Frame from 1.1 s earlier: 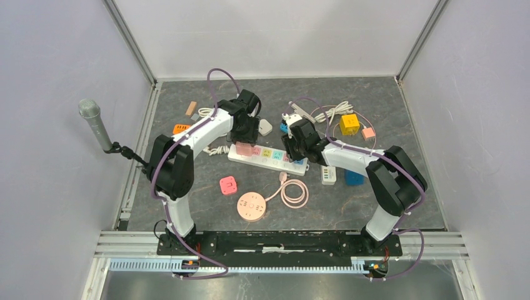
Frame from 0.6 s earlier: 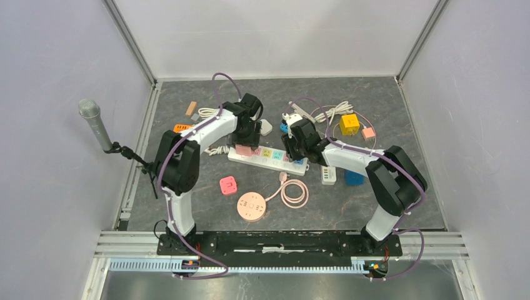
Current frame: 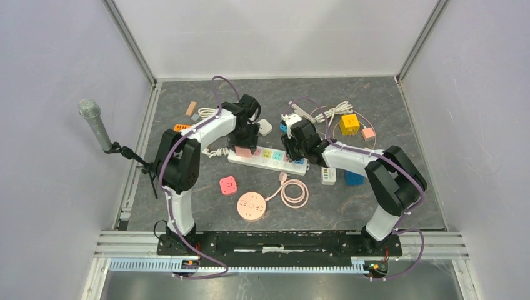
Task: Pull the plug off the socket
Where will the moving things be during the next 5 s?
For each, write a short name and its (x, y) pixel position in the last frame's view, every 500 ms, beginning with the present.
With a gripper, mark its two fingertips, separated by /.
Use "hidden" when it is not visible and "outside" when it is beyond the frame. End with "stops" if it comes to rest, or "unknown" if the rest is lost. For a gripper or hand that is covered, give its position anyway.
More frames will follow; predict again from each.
pink cube plug: (243, 150) (244, 152) (242, 150) (243, 139) (242, 122) (242, 124) (240, 132) (235, 134) stops
robot's left gripper: (239, 151)/(254, 153) (238, 153)/(253, 154) (238, 151)/(253, 152) (239, 144)/(254, 144) (237, 120)/(251, 117) (244, 125)/(256, 119) (235, 140)/(253, 131) (220, 122)/(241, 115) (195, 108)/(219, 99) (165, 117)/(190, 111) (129, 117)/(156, 109)
robot's right gripper: (288, 155)/(295, 151) (287, 155)/(294, 151) (287, 155)/(294, 151) (287, 155)/(294, 151) (283, 142)/(296, 135) (291, 128)/(305, 123) (293, 127)/(307, 123) (299, 128)/(313, 124) (322, 110)/(346, 106) (389, 99)/(423, 106) (467, 106)/(508, 125)

